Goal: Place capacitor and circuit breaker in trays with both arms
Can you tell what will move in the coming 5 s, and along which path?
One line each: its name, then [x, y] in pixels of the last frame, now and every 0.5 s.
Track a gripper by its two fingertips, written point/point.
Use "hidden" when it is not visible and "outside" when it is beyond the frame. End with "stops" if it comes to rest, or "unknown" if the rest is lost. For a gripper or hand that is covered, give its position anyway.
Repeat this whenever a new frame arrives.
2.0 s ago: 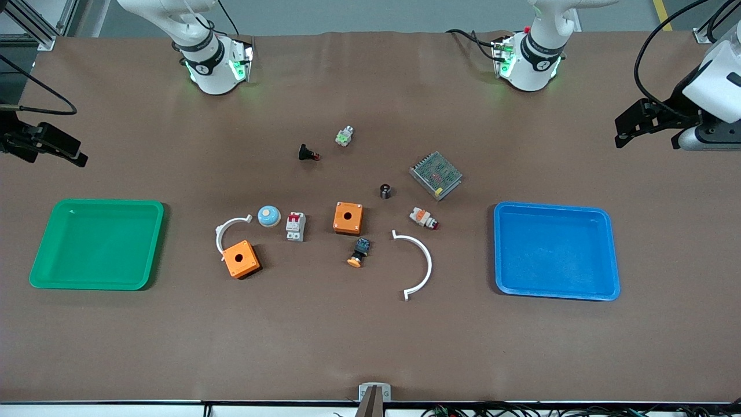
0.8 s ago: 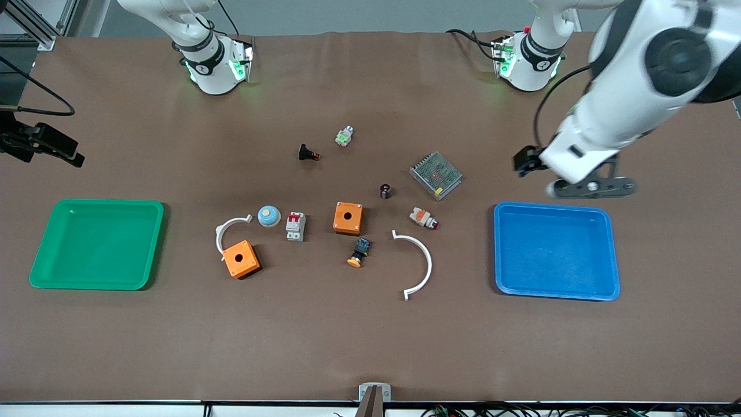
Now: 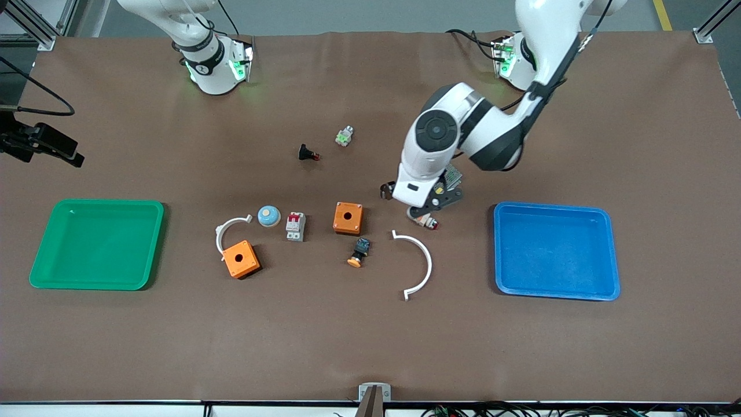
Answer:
small black capacitor: [386, 191] hidden hidden hidden hidden [374, 199] [442, 222] [512, 246] [547, 255] [559, 257] [557, 256]
white and red circuit breaker: [295, 226] [295, 226] [295, 226] [295, 226] [295, 226] [295, 226] [295, 226] [295, 226] [295, 226] [295, 226] [272, 223]
robot's left gripper: [394, 196]/[423, 183] [376, 195]/[397, 183] [376, 196]/[393, 185] [376, 194]/[390, 185] [379, 192]/[388, 187] [384, 202]/[394, 195] [441, 223]/[451, 216] [512, 246]/[522, 238] [551, 256]/[560, 249] stops
robot's right gripper: [33, 158]/[80, 163] [35, 158]/[82, 162] [70, 165]/[117, 166] [130, 184]/[175, 183] [196, 194]/[237, 191] [249, 209]/[284, 207] [265, 221]/[297, 220] [272, 225]/[303, 224] [278, 224]/[308, 223] [285, 225]/[299, 225] [285, 225]/[298, 224]

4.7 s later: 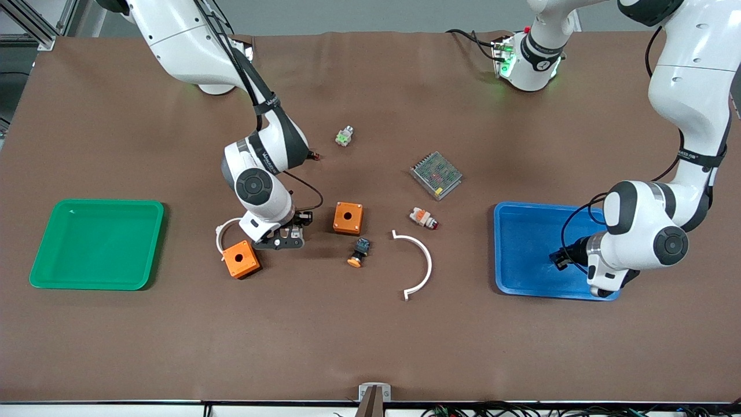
white and red circuit breaker: [295, 226] [251, 220] [202, 215] [110, 224] [86, 241] [87, 249] stops
robot's left gripper: [553, 258]/[561, 252] [550, 261]/[565, 250] [560, 264]/[587, 247] [580, 251]/[613, 236] [586, 241]/[621, 226] [612, 209]/[656, 200] [622, 178]/[672, 170] [634, 147]/[688, 142] [634, 142]/[688, 139] [632, 142]/[685, 139] [621, 140]/[674, 138]
robot's right gripper: [286, 225]/[299, 225] [274, 220]/[287, 221] [192, 211]/[208, 212] [94, 220]/[109, 221] [67, 238]/[82, 239] [76, 248]/[90, 248] [75, 246]/[88, 247] [77, 244]/[93, 245] [53, 235]/[86, 235] [44, 196]/[84, 198] [43, 167]/[88, 169]

